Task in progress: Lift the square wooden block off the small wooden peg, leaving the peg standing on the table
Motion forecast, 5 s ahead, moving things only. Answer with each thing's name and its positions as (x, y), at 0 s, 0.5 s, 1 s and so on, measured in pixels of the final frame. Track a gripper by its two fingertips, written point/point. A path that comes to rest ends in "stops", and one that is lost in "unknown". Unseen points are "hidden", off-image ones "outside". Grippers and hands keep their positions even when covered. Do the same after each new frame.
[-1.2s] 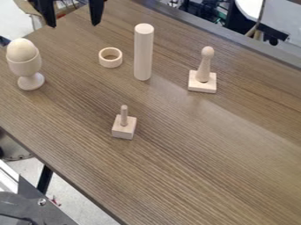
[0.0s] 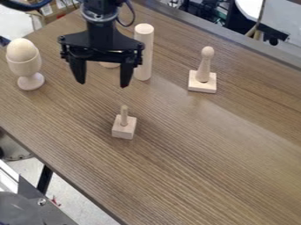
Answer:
square wooden block with hole: (124, 127) (124, 127) (124, 127) (124, 127) (124, 127) (124, 127) (124, 127) (123, 127) (119, 120) (122, 100) (137, 79)
small wooden peg: (124, 119) (124, 119) (124, 119) (124, 119) (124, 119) (124, 119) (124, 119) (123, 118) (119, 118) stops
black robot gripper: (82, 84)/(124, 87) (95, 91)/(136, 95) (103, 101)/(143, 105) (101, 110)/(141, 115) (97, 118)/(137, 125) (98, 118)/(137, 124) (104, 120)/(139, 126) (109, 122)/(137, 127) (107, 115)/(133, 120) (109, 95)/(136, 100) (124, 75)/(152, 79)

